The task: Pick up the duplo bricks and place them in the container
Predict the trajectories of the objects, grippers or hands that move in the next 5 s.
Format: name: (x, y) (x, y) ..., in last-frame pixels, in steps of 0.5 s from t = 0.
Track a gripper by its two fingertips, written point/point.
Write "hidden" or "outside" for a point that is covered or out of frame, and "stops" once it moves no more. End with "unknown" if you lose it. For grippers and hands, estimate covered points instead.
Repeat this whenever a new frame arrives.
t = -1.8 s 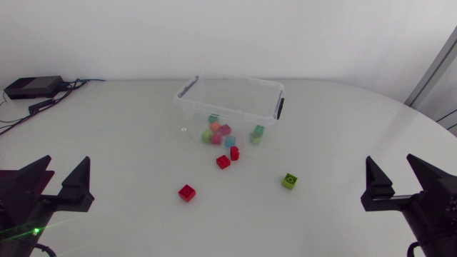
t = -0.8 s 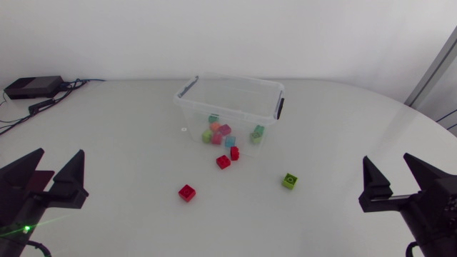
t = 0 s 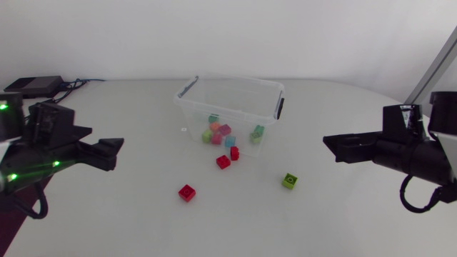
red duplo brick: (187, 193) (187, 193) (187, 193) (187, 192) (191, 172) (198, 124) (205, 76) (219, 129) (219, 129) hidden hidden
lime green duplo brick: (289, 181) (289, 181) (289, 181) (289, 181) (291, 177) (295, 169) (298, 160) (296, 104) (266, 83) (247, 102) (229, 121)
robot's left gripper: (94, 134)/(127, 145) (154, 167)/(170, 190) (176, 175)/(190, 198) (181, 189)/(191, 204) (182, 182)/(187, 191) (186, 134)/(192, 141) (203, 83)/(210, 87) (195, 81)/(214, 93) (195, 132)/(210, 154) (210, 152)/(223, 172) (218, 150)/(231, 169)
robot's right gripper: (320, 142)/(349, 141) (314, 166)/(337, 162) (301, 186)/(320, 172) (292, 192)/(308, 175) (287, 197)/(301, 178) (288, 192)/(295, 183) (298, 172)/(303, 165) (292, 119)/(299, 112) (263, 96)/(270, 90) (249, 103)/(267, 89) (279, 121)/(301, 104)

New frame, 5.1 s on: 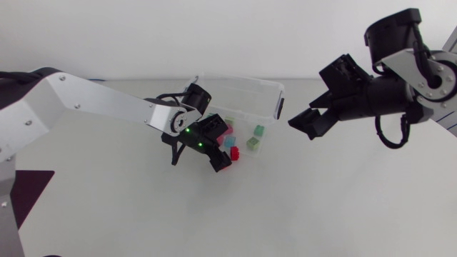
red duplo brick: (223, 162) (224, 162) (219, 169) (216, 156) (213, 142) (211, 131) hidden hidden hidden hidden hidden
robot's left gripper: (218, 149)/(231, 168) (218, 157)/(227, 169) (216, 167)/(220, 174) (209, 79)/(216, 85) (212, 89)/(225, 97) (199, 106)/(219, 121) (212, 156)/(231, 172) (222, 154)/(244, 169) (223, 149)/(247, 162) (221, 150)/(244, 162) (225, 156)/(237, 162)
robot's right gripper: (286, 128)/(309, 110) (309, 152)/(332, 133) (321, 167)/(345, 148) (324, 189)/(348, 168) (318, 194)/(341, 172) (317, 192)/(339, 171) (316, 192)/(338, 170) (316, 194)/(338, 172) (316, 195)/(338, 173) stops

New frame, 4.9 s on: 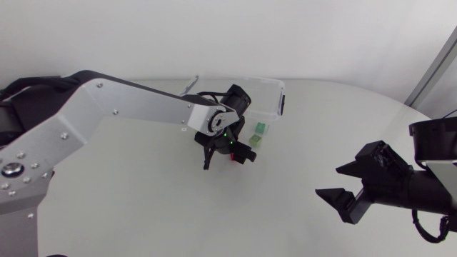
red duplo brick: (234, 153) (234, 153) (234, 153) (234, 153) (234, 153) (234, 153) hidden (249, 157) (249, 154) (255, 106) (254, 75)
robot's left gripper: (224, 153)/(240, 161) (225, 160)/(233, 164) (214, 161)/(235, 172) (204, 160)/(227, 173) (186, 163)/(208, 176) (181, 159)/(204, 172) stops
robot's right gripper: (313, 196)/(335, 174) (311, 197)/(332, 174) (291, 194)/(310, 173) (256, 177)/(274, 160) (235, 172)/(252, 158) (232, 161)/(248, 150) (233, 159)/(245, 152) (239, 163)/(247, 158) (246, 160)/(254, 154) (249, 119)/(259, 113) (248, 74)/(259, 69)

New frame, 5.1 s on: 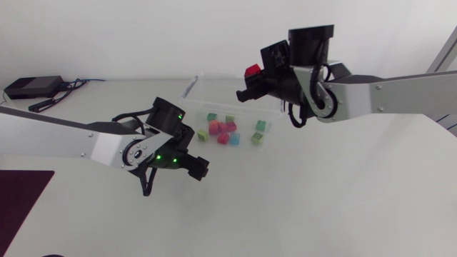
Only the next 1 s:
red duplo brick: (253, 71) (250, 126) (250, 126)
robot's left gripper: (181, 158)/(205, 171) (169, 136)/(196, 149) (100, 105)/(136, 117)
robot's right gripper: (244, 83)/(257, 78) (244, 74)/(271, 64) (320, 76)/(363, 67)

